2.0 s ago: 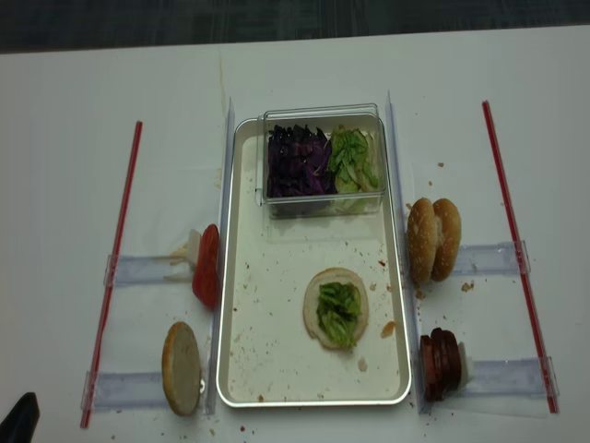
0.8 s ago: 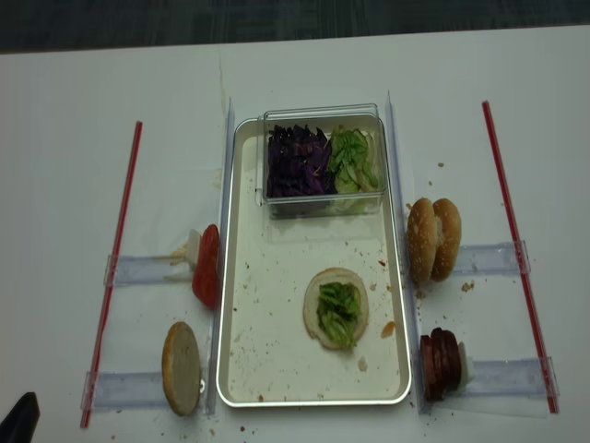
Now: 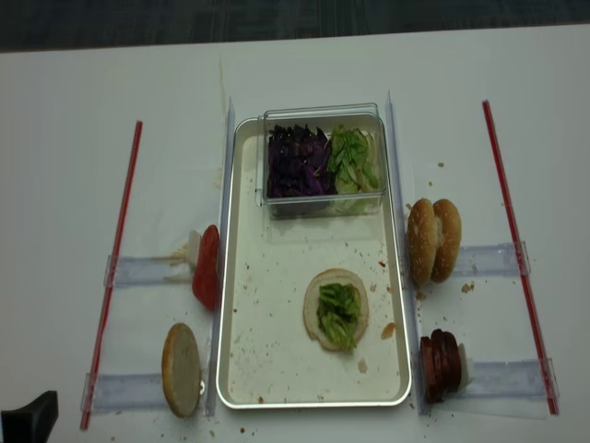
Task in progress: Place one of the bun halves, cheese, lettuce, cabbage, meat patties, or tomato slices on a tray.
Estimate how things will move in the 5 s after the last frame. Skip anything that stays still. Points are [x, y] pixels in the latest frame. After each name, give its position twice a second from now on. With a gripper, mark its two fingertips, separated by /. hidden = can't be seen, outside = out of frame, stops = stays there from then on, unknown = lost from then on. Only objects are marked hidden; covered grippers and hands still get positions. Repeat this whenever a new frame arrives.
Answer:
black robot gripper: [53, 391]/[0, 395] [80, 413]/[12, 417] [87, 429]/[23, 432] [97, 369]/[38, 370] [128, 273]/[71, 271] [165, 267]/[115, 264] [203, 262]/[159, 257] [236, 276]/[196, 269] [241, 279]/[202, 270] [237, 280]/[205, 271] [228, 278]/[206, 271]

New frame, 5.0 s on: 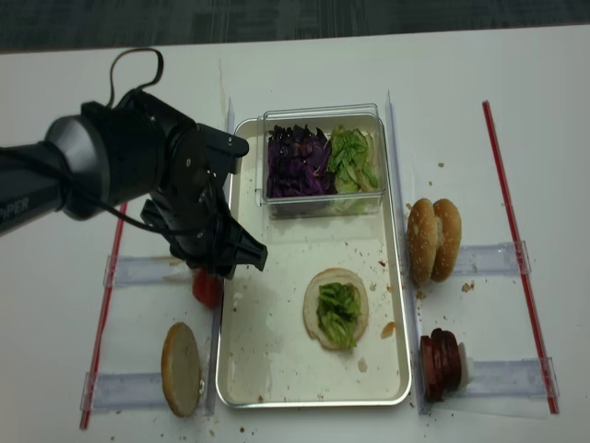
red tomato slices: [210, 266] [210, 266] [210, 266] [210, 266] [210, 265] [211, 258] [235, 262] [318, 282] [337, 280] [338, 293] [337, 299]
black robot gripper: [228, 278]/[206, 271] [215, 271]/[207, 269] [214, 271]/[207, 269] [214, 271]/[207, 269] [213, 270]/[207, 269] [210, 265]/[203, 264] [231, 267]/[223, 268] [321, 278]/[315, 283] [343, 275]/[337, 281] [344, 285]/[338, 291] [349, 290]/[332, 295]

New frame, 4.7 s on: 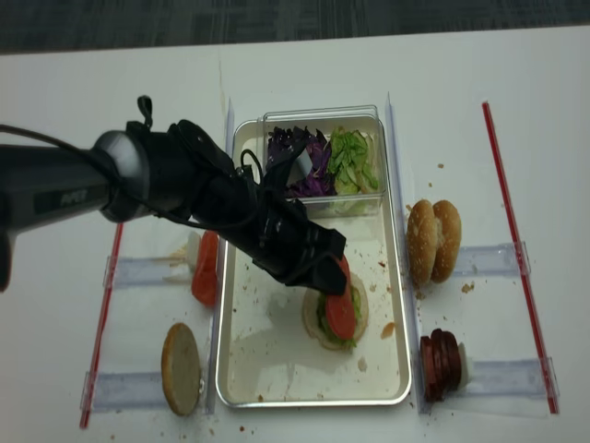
black robot gripper: [345, 289]/[338, 294] [351, 290]/[329, 295] [357, 292]/[320, 295] [349, 279]/[307, 285] [343, 265]/[302, 272] [329, 267]/[289, 269] [303, 276]/[266, 271] [283, 279]/[247, 269] [276, 263]/[241, 257] [246, 258]/[208, 250] [191, 243]/[140, 239]

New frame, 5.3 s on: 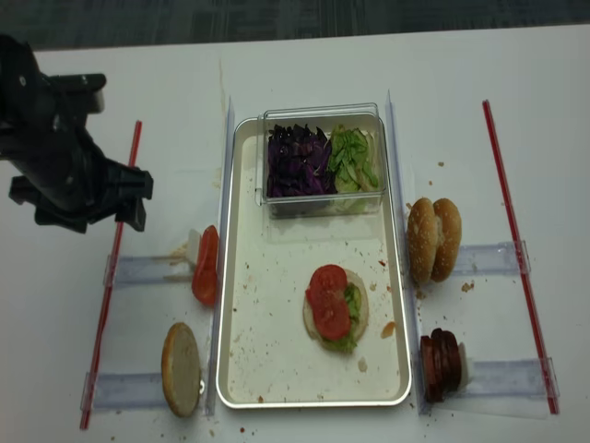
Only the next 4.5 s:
black robot gripper: [141, 230]/[83, 232] [129, 248]/[69, 248] [103, 317]/[42, 319] [72, 416]/[8, 421] [64, 411]/[2, 417] [46, 384]/[0, 388] [31, 391]/[0, 394] stops

